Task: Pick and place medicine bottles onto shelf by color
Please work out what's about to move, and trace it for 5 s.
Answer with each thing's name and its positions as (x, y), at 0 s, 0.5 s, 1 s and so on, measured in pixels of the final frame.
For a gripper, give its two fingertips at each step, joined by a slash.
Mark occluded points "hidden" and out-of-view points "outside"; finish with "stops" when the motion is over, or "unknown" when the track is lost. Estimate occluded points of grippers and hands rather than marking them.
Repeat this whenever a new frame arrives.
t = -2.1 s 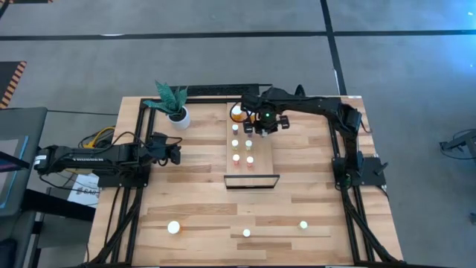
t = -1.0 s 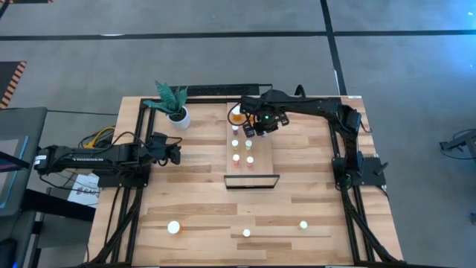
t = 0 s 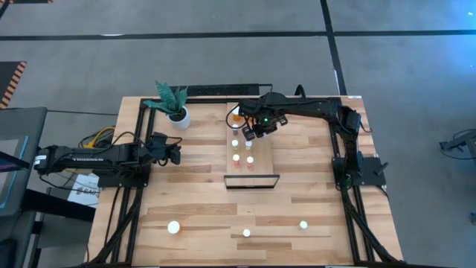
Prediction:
purple bottle with white cap: (264, 132) (264, 132) (264, 132) (265, 133) (266, 133) (269, 135) (281, 142) (290, 151) (291, 156) stops
robot's right gripper: (260, 136)/(265, 134) (259, 137)/(265, 134) (261, 137)/(266, 135) (263, 137)/(268, 134) (265, 139)/(270, 136) (264, 141)/(269, 138) (279, 147)/(284, 144) (290, 155)/(296, 155) (288, 159)/(294, 159) stops

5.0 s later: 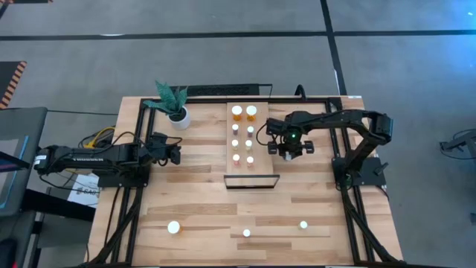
purple bottle with white cap: (288, 156) (286, 156) (286, 157) (286, 157) (289, 157) (289, 156) (289, 156) (284, 153) (279, 149) (274, 142) (269, 138)
robot's right gripper: (284, 159)/(291, 158) (282, 158)/(291, 157) (282, 157)/(293, 157) (281, 157)/(292, 157) (284, 158)/(295, 159) (283, 157)/(293, 158) (283, 158)/(290, 159) (282, 156)/(288, 156) (277, 150)/(283, 150) (273, 142)/(279, 142) (268, 139)/(273, 138)

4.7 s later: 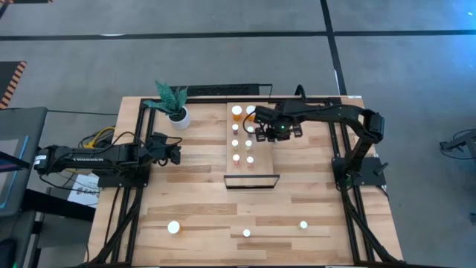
purple bottle with white cap: (272, 139) (267, 138) (262, 134) stops
robot's right gripper: (271, 141)/(277, 140) (266, 140)/(271, 139) (260, 137)/(265, 135) (258, 135)/(263, 133) (259, 135)/(265, 132) (260, 136)/(265, 133) (258, 135)/(265, 132) (258, 134)/(268, 130) (257, 133)/(267, 129) (258, 123)/(268, 119) (282, 124)/(293, 122)

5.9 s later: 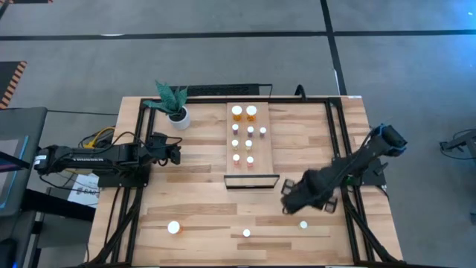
robot's right gripper: (300, 196)/(312, 201) (296, 221)/(309, 227) (298, 226)/(311, 233) (298, 219)/(311, 225) (295, 217)/(307, 223) (296, 221)/(302, 223) (293, 214)/(301, 218) (304, 191)/(310, 194) (308, 169)/(315, 172) (292, 143)/(299, 145) (271, 144)/(277, 145)

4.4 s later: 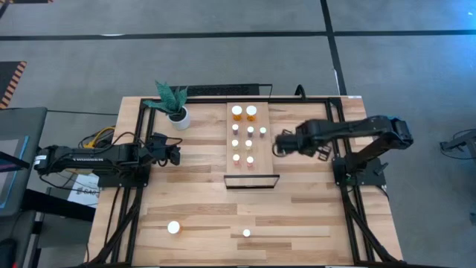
robot's right gripper: (299, 146)/(305, 149) (275, 144)/(281, 145) (259, 144)/(265, 144) (261, 147)/(267, 147) (258, 144)/(265, 144) (256, 144)/(262, 144) (255, 145)/(262, 145) (256, 143)/(263, 144) (255, 143)/(267, 145) (257, 148)/(270, 149) (278, 158)/(292, 161)

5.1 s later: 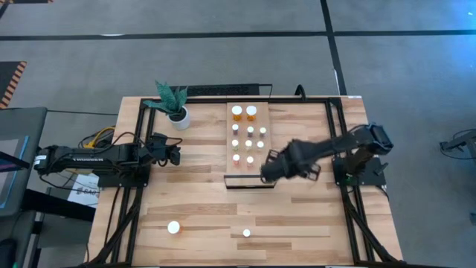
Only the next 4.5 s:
robot's right gripper: (284, 162)/(298, 166) (283, 201)/(297, 207) (259, 222)/(273, 226) (241, 225)/(255, 225) (240, 233)/(254, 231) (238, 236)/(252, 235) (241, 236)/(250, 235) (244, 235)/(251, 235) (257, 219)/(263, 219) (283, 205)/(289, 205)

